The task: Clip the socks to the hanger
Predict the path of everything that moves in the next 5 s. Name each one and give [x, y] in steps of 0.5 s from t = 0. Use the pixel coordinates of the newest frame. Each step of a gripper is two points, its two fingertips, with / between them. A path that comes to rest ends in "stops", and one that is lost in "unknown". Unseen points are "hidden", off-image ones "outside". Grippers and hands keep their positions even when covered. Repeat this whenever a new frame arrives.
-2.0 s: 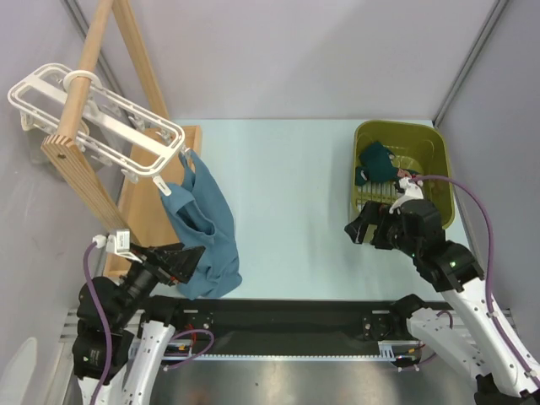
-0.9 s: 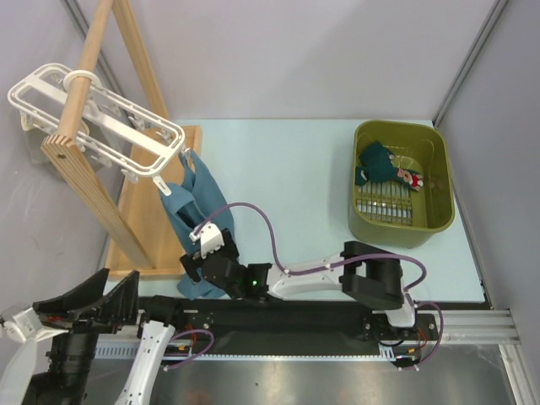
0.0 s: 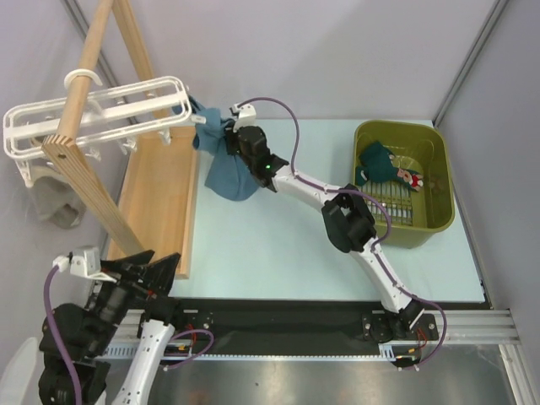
white clip hanger: [97, 119] [93, 124] [93, 126] [93, 126] [92, 127] [91, 127] [91, 127] [90, 127] [87, 129] [96, 125] [95, 127]
robot's left gripper: [152, 250]/[177, 251] [170, 227]/[189, 224] [157, 224]/[178, 222] [118, 240]/[138, 234] [118, 254]/[136, 249] [133, 256]/[150, 253] [137, 257]/[153, 255] [144, 250]/[159, 249] [158, 226]/[170, 226] [159, 173]/[170, 172] [200, 129]/[215, 130]
robot's right gripper: [226, 135]/[226, 135] [222, 149]/[228, 148] [233, 157]/[258, 151] [189, 192]/[203, 179] [170, 178]/[192, 161] [151, 147]/[172, 132] [154, 141]/[169, 130] [157, 130]/[168, 123] [161, 134]/[165, 131] [174, 121]/[178, 118] [174, 122]/[177, 119]

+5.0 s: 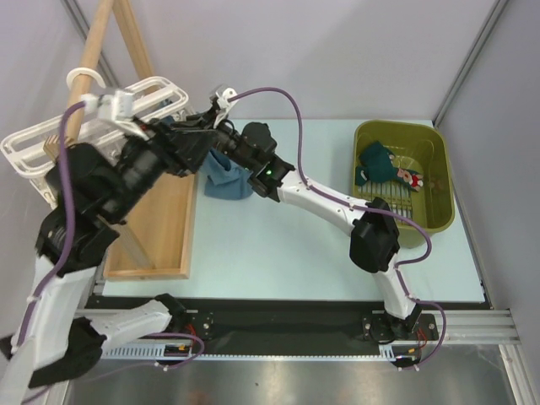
white clip hanger: [94, 127] [98, 127] [110, 127] [111, 127] [108, 127] stops
robot's left gripper: [200, 129]/[215, 130] [199, 113]/[215, 110] [198, 114]/[211, 105] [175, 129]/[188, 118] [170, 129]/[183, 116] [169, 131]/[181, 118] [169, 132]/[185, 116] [174, 128]/[188, 115] [173, 123]/[188, 113] [175, 121]/[184, 114] [180, 119]/[182, 117]
robot's right gripper: [174, 122]/[177, 119] [176, 125]/[179, 122] [190, 123]/[192, 120] [189, 128]/[191, 125] [183, 131]/[185, 128] [183, 130]/[184, 127] [180, 133]/[182, 130] stops

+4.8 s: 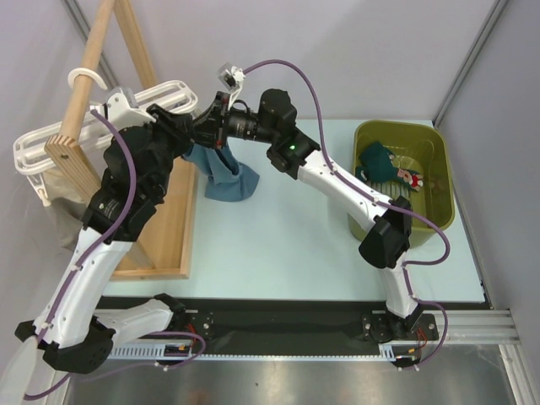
dark green sock: [378, 162] [378, 162] [378, 162] [378, 162] [377, 160] [387, 144] [389, 157] [381, 180] [376, 186] [376, 186] [378, 182]
robot's left gripper: [177, 121]/[187, 115] [178, 118]/[178, 118] [175, 121]/[175, 121] [173, 127]/[173, 127] stops
robot's right gripper: [180, 134]/[181, 131] [180, 144]/[187, 132] [262, 138]/[284, 131] [381, 140]/[396, 151] [376, 150]/[390, 161] [385, 138]/[385, 138] [394, 125]/[394, 125] [384, 165]/[396, 174] [389, 153]/[403, 165] [382, 161]/[393, 171] [387, 157]/[387, 157]

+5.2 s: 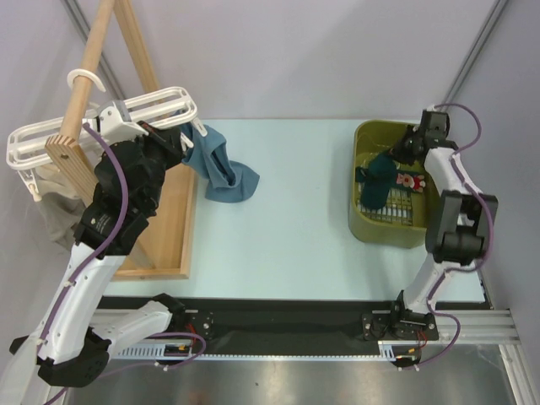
white clip hanger: [102, 128] [102, 129] [104, 129] [105, 129] [104, 130] [104, 130] [105, 132] [105, 132] [105, 132] [96, 127] [88, 128]
dark green sock: [379, 180] [327, 178] [253, 207] [224, 182] [216, 179] [211, 177] [209, 173] [205, 171] [207, 169] [208, 171] [205, 181]
robot's left gripper: [175, 130]/[175, 130] [175, 132]/[175, 132] [177, 132]/[177, 132] [178, 131]/[178, 131] [178, 131]/[178, 131] [178, 132]/[178, 132] [180, 132]/[180, 132] [180, 132]/[180, 132] [180, 132]/[180, 132] [183, 146]/[199, 135] [178, 153]/[197, 143]
robot's right gripper: [387, 154]/[387, 154] [318, 151]/[318, 151] [239, 190]/[239, 190] [220, 168]/[220, 168] [210, 166]/[210, 166] [203, 162]/[203, 162] [202, 158]/[202, 158] [199, 155]/[199, 155] [198, 150]/[198, 150] [195, 149]/[195, 149] [195, 150]/[193, 150]

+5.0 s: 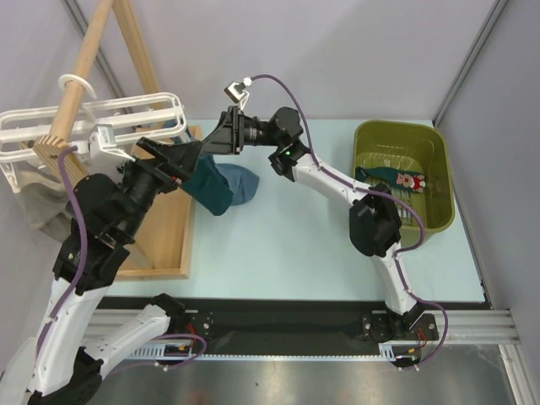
dark green sock: [205, 181] [165, 151] [186, 153] [184, 130] [184, 126] [184, 137] [196, 148] [192, 162] [179, 165] [182, 163] [175, 163]
robot's left gripper: [178, 153]/[197, 143] [164, 152]/[171, 163] [130, 166]/[136, 183] [138, 181]/[149, 191] [141, 181]/[151, 187] [138, 174]/[148, 177] [136, 171]/[146, 174] [132, 171]/[143, 174] [132, 170]/[143, 174] [133, 171]/[143, 175] [129, 174]/[139, 178]
robot's right gripper: [195, 150]/[193, 150] [186, 200]/[197, 188] [193, 198]/[206, 193] [196, 141]/[209, 140] [198, 131]/[212, 130] [196, 148]/[215, 146] [218, 164]/[241, 160] [238, 183]/[260, 179] [201, 176]/[211, 169] [159, 170]/[171, 159] [140, 164]/[155, 150]

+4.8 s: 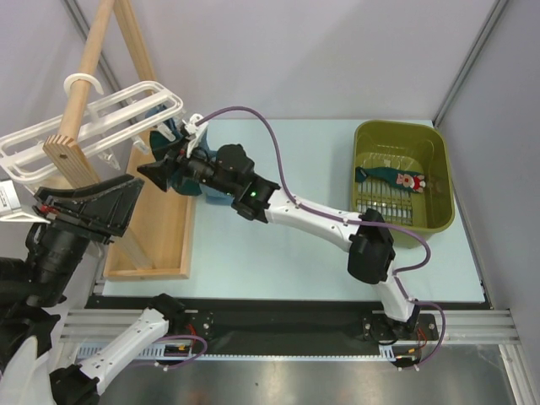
white clip hanger: [89, 132] [89, 132] [89, 132] [89, 132] [88, 132] [87, 132] [99, 130] [104, 130] stops
blue cloth: [213, 166] [213, 166] [213, 166] [213, 166] [213, 166] [214, 166] [221, 165] stops
dark green sock: [175, 163] [175, 163] [178, 165] [181, 167] [181, 168] [178, 167] [188, 162] [191, 165] [188, 165] [183, 166] [190, 161]
robot's left gripper: [130, 173]/[140, 177] [131, 174]/[141, 177] [131, 175]/[140, 179] [136, 175]/[145, 178] [138, 174]/[146, 177] [171, 155]/[179, 154] [163, 146]/[172, 140] [152, 142]/[166, 132] [148, 145]/[165, 133] [142, 143]/[159, 130] [137, 136]/[154, 121]
robot's right gripper: [140, 167]/[154, 151] [142, 162]/[156, 149] [131, 153]/[146, 140] [133, 153]/[144, 144] [133, 148]/[137, 144] [140, 153]/[143, 149] [154, 143]/[156, 139] [154, 146]/[156, 142] [155, 144]/[158, 140] stops

